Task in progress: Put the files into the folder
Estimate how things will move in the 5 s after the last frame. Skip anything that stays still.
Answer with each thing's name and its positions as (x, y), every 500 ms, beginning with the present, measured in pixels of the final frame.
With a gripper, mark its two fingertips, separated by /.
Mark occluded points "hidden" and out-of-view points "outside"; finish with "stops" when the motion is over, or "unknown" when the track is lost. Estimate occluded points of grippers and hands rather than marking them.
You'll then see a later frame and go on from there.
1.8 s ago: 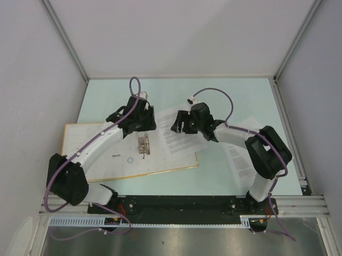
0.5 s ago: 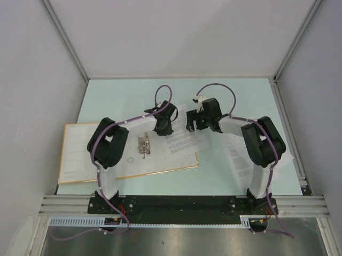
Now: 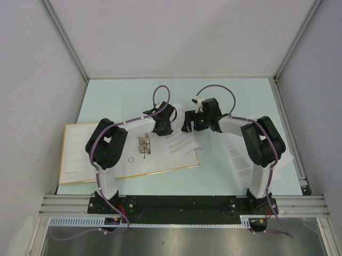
robot's left gripper: (167, 135)/(169, 134) (167, 134)/(169, 134) (167, 134)/(169, 134) (167, 134)/(169, 134) (167, 134)/(169, 134) (167, 134)/(169, 134) (167, 134)/(169, 134) (161, 134)/(171, 134) (145, 137)/(151, 137) (145, 141)/(149, 141) (146, 142)/(150, 141)
robot's right gripper: (182, 130)/(193, 127) (183, 127)/(192, 129) (184, 126)/(191, 132) (188, 126)/(193, 132) (190, 126)/(194, 131) (192, 130)/(194, 136) (192, 132)/(193, 136) (193, 135)/(193, 135) (187, 138)/(187, 138) (190, 140)/(190, 140) (190, 141)/(190, 141)

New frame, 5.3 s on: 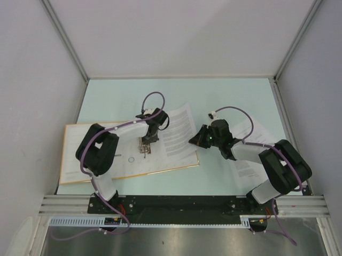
sheet with dense text: (177, 133) (176, 137) (174, 141) (172, 141) stops
robot's left gripper: (147, 142)/(149, 141) (149, 142)/(149, 142) (149, 142)/(149, 142) (149, 142)/(149, 142) (149, 141)/(149, 141) (149, 141)/(149, 141) (150, 142)/(150, 142) (148, 142)/(151, 142) (151, 138)/(157, 138) (162, 141)/(162, 141) (162, 140)/(162, 140)
robot's right gripper: (189, 141)/(189, 141) (189, 146)/(189, 146) (187, 151)/(187, 151) (186, 152)/(186, 152) (181, 153)/(181, 153) (180, 154)/(180, 154) (181, 155)/(182, 156) (180, 155)/(180, 156) (179, 155)/(179, 156) (177, 154)/(179, 156) (188, 141)/(201, 146)

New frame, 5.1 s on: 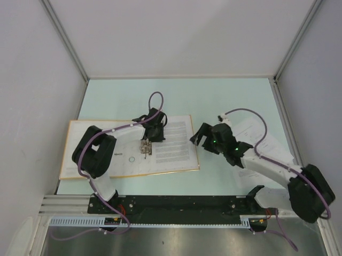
sheet with sparse text: (259, 147) (259, 147) (259, 147) (257, 146) (255, 144) (253, 142) (251, 140) (241, 126) (216, 105) (190, 109) (182, 134)
robot's left gripper: (161, 141)/(161, 141) (196, 128)/(204, 130) (239, 144)/(245, 146) (237, 144)/(242, 143) (237, 144)/(243, 143) (236, 142)/(241, 141) (234, 139)/(239, 138) (229, 129)/(241, 129) (151, 104)/(164, 104) (135, 130)/(149, 130) (138, 134)/(152, 133)
robot's right gripper: (192, 139)/(206, 145) (246, 140)/(260, 153) (279, 152)/(285, 170) (275, 148)/(282, 165) (263, 138)/(270, 152) (253, 134)/(260, 147) (258, 143)/(264, 151) (254, 132)/(254, 132) (202, 96)/(202, 96) (191, 106)/(191, 106) (190, 142)/(190, 142)

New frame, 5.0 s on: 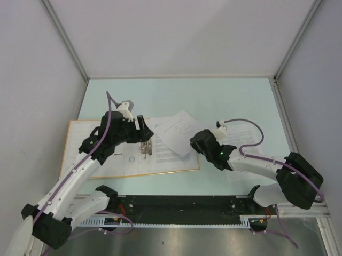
sheet with sparse text: (182, 133) (180, 143) (180, 148) (180, 148) (180, 148) (181, 147) (180, 147) (180, 143) (178, 140) stops
robot's left gripper: (139, 133)/(152, 133) (137, 135)/(151, 133) (143, 131)/(155, 130) (163, 141)/(170, 142) (163, 150)/(168, 151) (164, 150)/(169, 150) (164, 149)/(169, 149) (160, 139)/(171, 140) (151, 139)/(156, 139) (150, 142)/(154, 142) (149, 142)/(154, 142)
robot's right gripper: (191, 139)/(191, 139) (178, 150)/(188, 158) (173, 192)/(187, 183) (196, 146)/(209, 147) (191, 147)/(203, 145) (189, 146)/(198, 145) (191, 144)/(194, 144) (194, 142)/(194, 142) (192, 140)/(192, 140) stops

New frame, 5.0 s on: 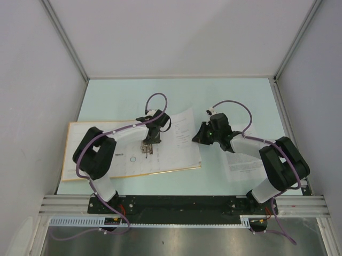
robot's left gripper: (149, 142)/(154, 142) (148, 142)/(152, 142) (149, 142)/(151, 142) (149, 142)/(151, 142) (149, 141)/(151, 140) (149, 141)/(151, 141) (149, 141)/(151, 141) (149, 141)/(151, 141) (148, 140)/(155, 140) (151, 131)/(162, 130) (188, 126)/(197, 128)
robot's right gripper: (193, 140)/(193, 140) (193, 140)/(193, 140) (191, 141)/(191, 141) (190, 142)/(190, 142) (188, 142)/(188, 142) (186, 143)/(186, 143) (185, 143)/(185, 143) (184, 145)/(186, 145) (185, 145)/(186, 145) (180, 143)/(191, 143) (228, 121)/(245, 129)

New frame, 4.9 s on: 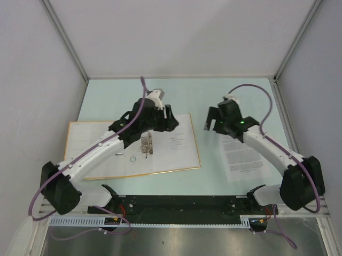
sheet with printed paragraphs: (243, 151) (242, 151) (242, 151) (238, 148) (235, 145) (231, 142) (227, 141) (224, 142) (224, 143) (202, 131) (180, 125)
robot's left gripper: (168, 123)/(178, 124) (226, 144)/(234, 147) (227, 149)/(235, 151) (222, 144)/(229, 145) (217, 140)/(225, 141) (215, 138)/(222, 139) (214, 137)/(221, 137) (213, 136)/(221, 137) (212, 137)/(220, 137) (184, 114)/(197, 116) (136, 129)/(148, 128)
robot's right gripper: (206, 127)/(223, 130) (265, 136)/(278, 149) (258, 140)/(270, 153) (238, 138)/(250, 148) (245, 143)/(259, 153) (236, 138)/(250, 146) (226, 138)/(239, 145) (228, 137)/(238, 146) (236, 144)/(236, 145) (222, 126)/(222, 126) (180, 125)/(180, 125)

